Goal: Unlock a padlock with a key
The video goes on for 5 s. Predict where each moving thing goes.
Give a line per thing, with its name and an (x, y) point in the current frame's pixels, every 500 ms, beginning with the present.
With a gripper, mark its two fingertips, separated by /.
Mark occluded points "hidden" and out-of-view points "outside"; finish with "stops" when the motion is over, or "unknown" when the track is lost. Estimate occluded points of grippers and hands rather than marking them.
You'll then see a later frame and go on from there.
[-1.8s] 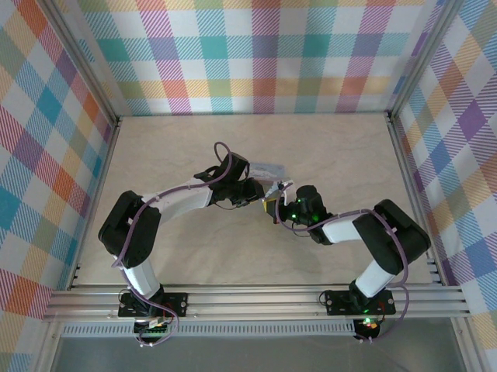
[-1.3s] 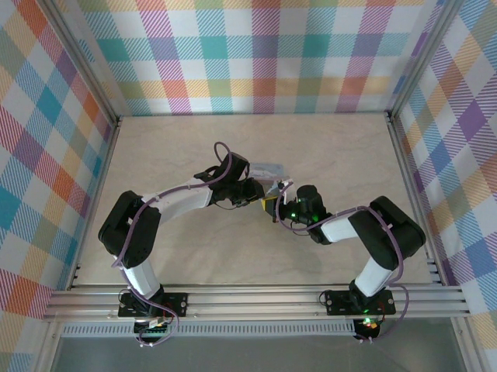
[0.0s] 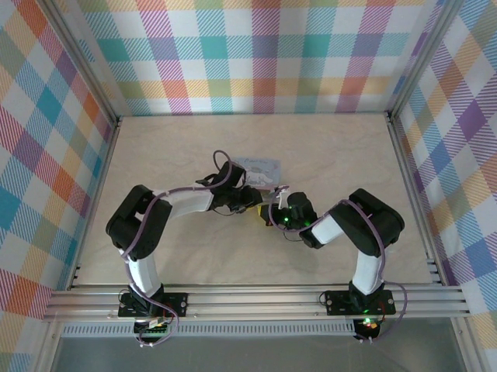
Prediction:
robot's left gripper: (256, 205)/(262, 202) (240, 204)/(250, 197) (243, 203)/(250, 195) (245, 203)/(250, 196) stops
robot's right gripper: (261, 205)/(261, 205) (259, 204)/(259, 204) (254, 202)/(254, 202) (254, 203)/(254, 203) (252, 202)/(252, 202) (250, 202)/(251, 202) (256, 198)/(263, 201) (264, 192)/(277, 186) (257, 213)/(266, 196) (253, 217)/(258, 202) (250, 209)/(254, 201)

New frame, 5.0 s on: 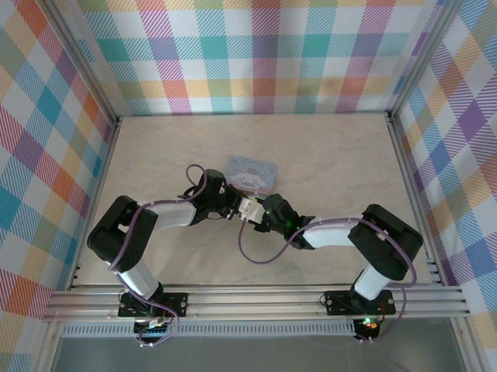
small blue padlock: hidden hidden hidden hidden hidden (256, 197) (257, 198) (257, 200) (258, 202) (252, 206) (251, 208)
small silver key: hidden hidden hidden hidden hidden (259, 204) (260, 205) (260, 207) (260, 209) (249, 211) (246, 212)
robot's left gripper: (248, 201)/(248, 199) (248, 201)/(248, 199) (247, 200)/(248, 199) (247, 200)/(248, 199) (246, 201)/(248, 197) (234, 202)/(243, 191) (215, 194)/(228, 180) (217, 181)/(231, 169) (222, 181)/(236, 171) (221, 185)/(234, 176) (216, 195)/(229, 184)
robot's right gripper: (250, 209)/(254, 201) (250, 205)/(252, 201) (251, 201)/(251, 201) (251, 201)/(251, 201) (252, 201)/(252, 201) (262, 202)/(262, 202) (261, 203)/(261, 203) (261, 206)/(261, 206) (261, 207)/(262, 208) (264, 205)/(271, 208) (261, 188)/(270, 190)

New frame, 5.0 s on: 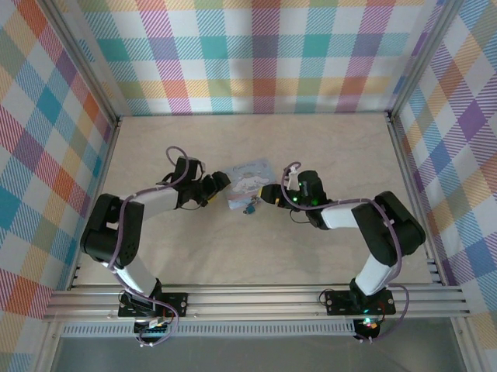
small blue padlock: (251, 208) (252, 208) (251, 208) (251, 208) (251, 208) (251, 208) (251, 208) (252, 209) (254, 207) (258, 201) (266, 198)
small silver key: (246, 212) (247, 212) (246, 212) (246, 212) (246, 212) (246, 213) (247, 214) (248, 215) (250, 213) (254, 207) (263, 203)
robot's right gripper: (261, 189)/(270, 191) (261, 196)/(270, 196) (253, 202)/(261, 202) (252, 202)/(258, 202) (250, 200)/(256, 200) (251, 199)/(255, 199) (253, 200)/(254, 200) (255, 201)/(255, 201) (257, 199)/(258, 199) (263, 192)/(263, 192) (271, 187)/(271, 187)

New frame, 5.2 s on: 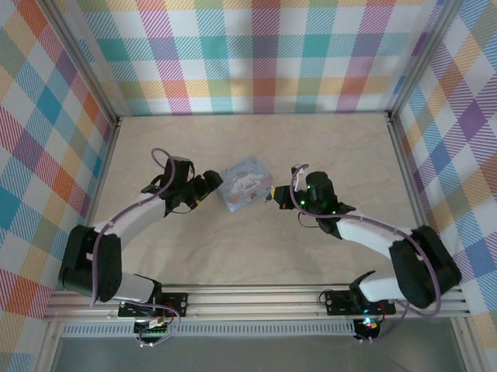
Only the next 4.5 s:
small blue padlock: (269, 196) (281, 208) (285, 234) (285, 237) stops
small silver key: (266, 202) (279, 215) (283, 242) (284, 245) stops
robot's left gripper: (205, 195)/(221, 183) (177, 187)/(197, 173) (159, 195)/(181, 179) (159, 196)/(181, 180) (161, 198)/(182, 182) (154, 192)/(178, 177) (133, 174)/(162, 161) (141, 181)/(170, 171) (146, 182)/(175, 176) (151, 183)/(179, 179)
robot's right gripper: (275, 188)/(275, 188) (285, 199)/(285, 199) (288, 225)/(288, 225) (285, 232)/(286, 232) (283, 230)/(287, 230) (291, 207)/(301, 207) (317, 182)/(342, 182) (332, 190)/(360, 193) (334, 183)/(362, 185) (336, 174)/(363, 176)

